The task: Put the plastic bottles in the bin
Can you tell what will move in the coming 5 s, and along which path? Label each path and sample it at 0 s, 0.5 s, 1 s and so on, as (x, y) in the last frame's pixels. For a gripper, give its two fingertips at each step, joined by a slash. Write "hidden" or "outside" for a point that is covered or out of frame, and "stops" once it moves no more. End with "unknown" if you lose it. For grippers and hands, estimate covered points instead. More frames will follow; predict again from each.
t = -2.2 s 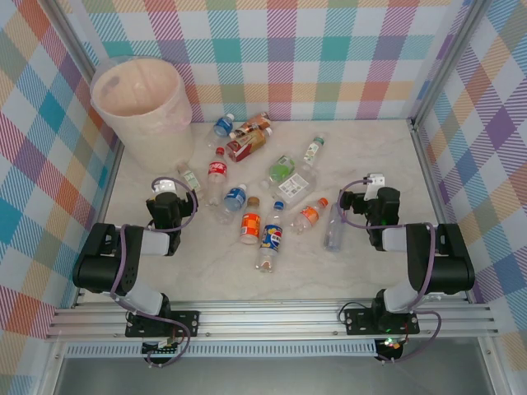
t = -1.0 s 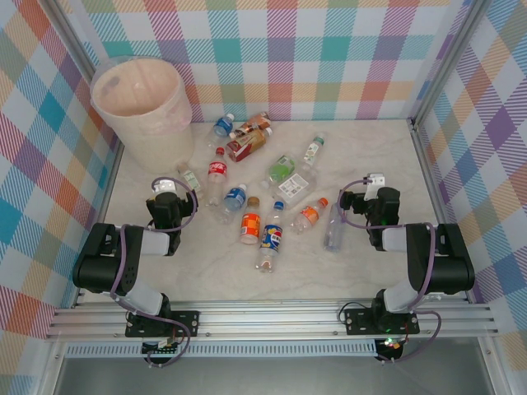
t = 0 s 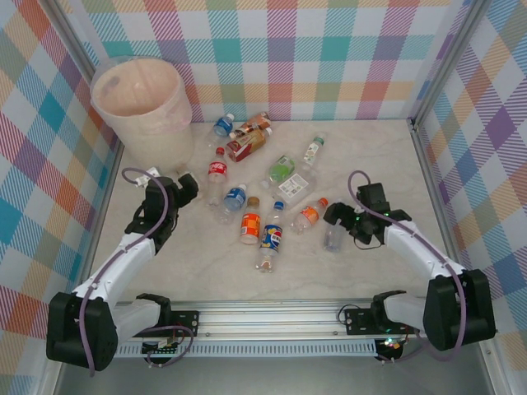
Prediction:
clear bluish bottle: (336, 225) (334, 225) (334, 215) (328, 197) (296, 186) (285, 178) (278, 177) (251, 156) (203, 109) (151, 75) (142, 86)
robot's left gripper: (162, 195)/(187, 180) (178, 194)/(199, 177) (193, 191)/(213, 175) (233, 183)/(249, 169) (274, 171)/(286, 160) (277, 166)/(291, 159) (277, 166)/(287, 160) (248, 153)/(256, 146) (186, 86)/(199, 79) (121, 55)/(135, 45) (124, 74)/(135, 64)
robot's right gripper: (329, 217)/(352, 230) (325, 234)/(346, 243) (327, 238)/(343, 243) (317, 215)/(329, 216) (288, 201)/(296, 200) (277, 198)/(285, 196) (274, 200)/(288, 194) (290, 192)/(313, 182) (298, 181)/(324, 178) stops

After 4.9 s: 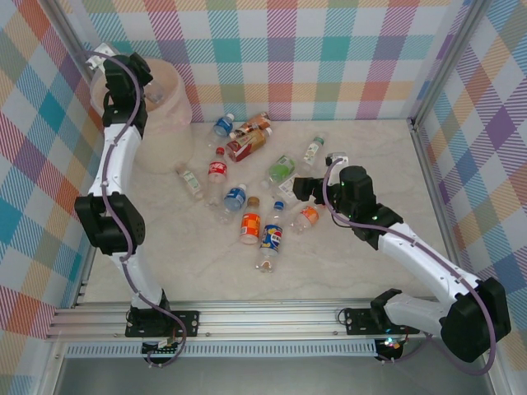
clear bluish bottle: (141, 83) (146, 96) (151, 107) hidden hidden hidden hidden hidden hidden hidden hidden
small clear bottle with white label: (190, 180) (191, 184) (190, 191) (190, 192) (191, 193) (191, 194) (191, 194) (191, 194) (191, 194) hidden hidden
pale pink bin: (144, 114) (147, 115) (153, 117) stops
robot's left gripper: (119, 69)/(131, 59) (137, 87)/(147, 77) (138, 103)/(152, 87) (138, 106)/(155, 85) (141, 91)/(163, 69) (182, 129)/(210, 113) (179, 194)/(209, 183) (172, 201)/(198, 190) (180, 201)/(202, 192) (182, 207)/(198, 200) (183, 201)/(197, 195)
robot's right gripper: (297, 179)/(324, 177) (295, 180)/(322, 179) (293, 181)/(320, 180) (295, 180)/(322, 180) (305, 191)/(332, 199) (308, 199)/(333, 211) (307, 197)/(332, 209) (307, 196)/(332, 208) (307, 197)/(333, 208) (306, 195)/(331, 205) (306, 185)/(332, 189)

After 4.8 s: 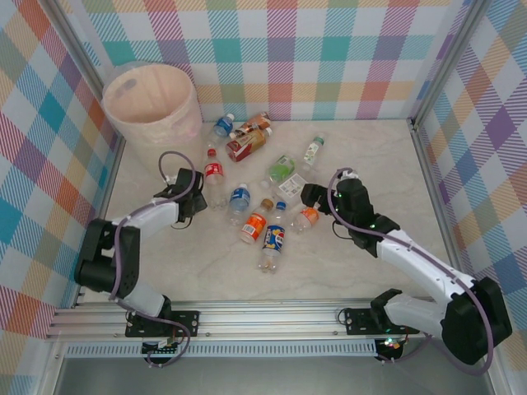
small clear bottle with white label: hidden (202, 171) (207, 112) (170, 66) (150, 72) hidden hidden hidden hidden hidden hidden
robot's left gripper: (182, 207)/(196, 201) (196, 188)/(211, 185) (209, 127)/(224, 126) (157, 82)/(174, 74) (149, 99)/(163, 89) (148, 108)/(167, 93) (153, 104)/(177, 86) (162, 86)/(185, 68) (199, 100)/(217, 83) (219, 138)/(239, 122) (211, 152)/(233, 138)
robot's right gripper: (307, 189)/(332, 195) (304, 179)/(330, 180) (300, 174)/(325, 175) (300, 174)/(325, 175) (302, 176)/(327, 178) (302, 176)/(328, 179) (302, 178)/(327, 183) (307, 189)/(332, 200) (300, 204)/(321, 221) (291, 213)/(312, 230) (294, 217)/(309, 229)

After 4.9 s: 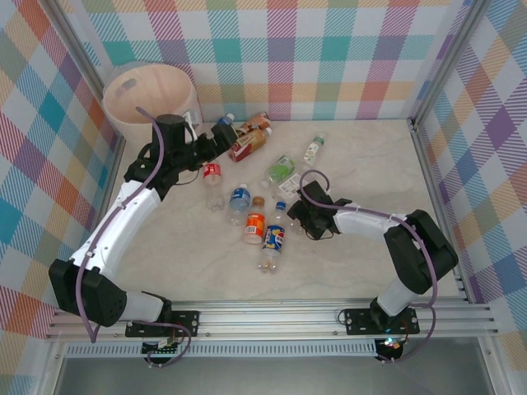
orange-label bottle with orange cap: (306, 216) (298, 205) (291, 194) (276, 185) (269, 180) (267, 178) (260, 169) (250, 158) hidden hidden hidden
robot's left gripper: (213, 150)/(234, 135) (213, 158)/(236, 148) (231, 165)/(251, 158) (256, 170)/(272, 163) (265, 174)/(278, 167) (270, 169)/(278, 164) (261, 167)/(270, 161) (239, 141)/(251, 136) (202, 90)/(218, 87) (154, 62)/(173, 58) (128, 86)/(144, 80)
robot's right gripper: (294, 215)/(309, 228) (294, 213)/(308, 218) (285, 203)/(297, 202) (266, 195)/(276, 190) (262, 193)/(271, 188) (260, 193)/(273, 185) (264, 191)/(284, 176) (290, 174)/(319, 167) (297, 173)/(327, 172) stops

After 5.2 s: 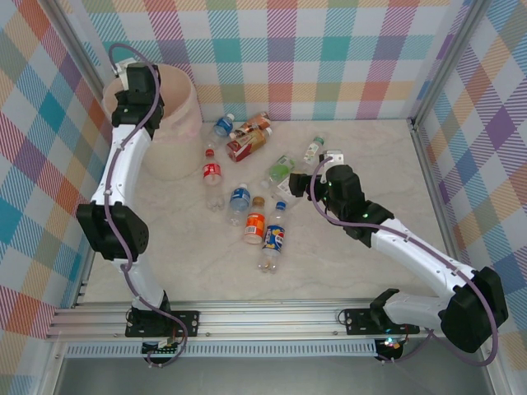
blue-label bottle with white cap: (239, 205) (239, 205) (239, 205) (239, 205) (239, 205) (239, 205) (239, 205) (239, 205) (238, 205) (237, 201) (239, 184)
robot's left gripper: (125, 97)/(140, 91) (116, 112)/(139, 102) (126, 109)/(153, 96) (140, 99)/(167, 81) (164, 122)/(185, 105) (211, 164)/(235, 154) (215, 209)/(240, 202) (222, 208)/(247, 203) (227, 215)/(250, 208) (232, 217)/(247, 210) (233, 202)/(247, 197)
robot's right gripper: (295, 174)/(324, 173) (295, 175)/(324, 173) (297, 174)/(327, 174) (304, 175)/(334, 179) (302, 180)/(329, 188) (293, 187)/(319, 197) (289, 195)/(313, 206) stops

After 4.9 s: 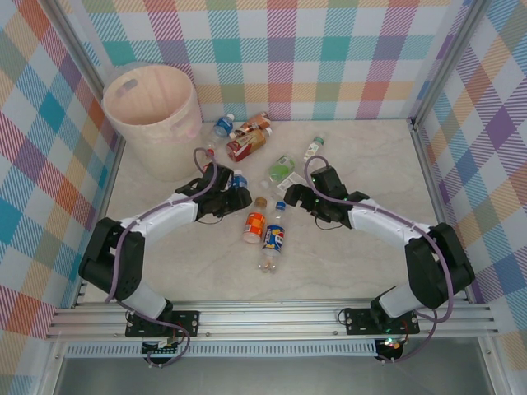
blue-label bottle with white cap: (238, 191) (238, 152) (222, 103) (182, 77) hidden hidden hidden hidden hidden hidden hidden
wide clear bottle with white label: (292, 186) (292, 186) (292, 186) (292, 186) (292, 186) (292, 186) (292, 186) (293, 186) (297, 187) (300, 188) (303, 188)
robot's left gripper: (232, 206)/(247, 200) (234, 169)/(249, 164) (215, 118)/(233, 113) (174, 86)/(193, 80) (139, 103)/(157, 95) (128, 110)/(156, 93) (153, 111)/(179, 94) (207, 142)/(230, 129) (201, 148)/(226, 135) (200, 150)/(225, 137) (201, 152)/(226, 139)
robot's right gripper: (289, 197)/(313, 208) (287, 185)/(309, 194) (283, 176)/(305, 182) (284, 175)/(306, 180) (285, 175)/(307, 180) (287, 177)/(310, 183) (289, 180)/(313, 192) (283, 175)/(307, 188) (276, 183)/(301, 195) (273, 184)/(297, 196) (294, 193)/(321, 200)

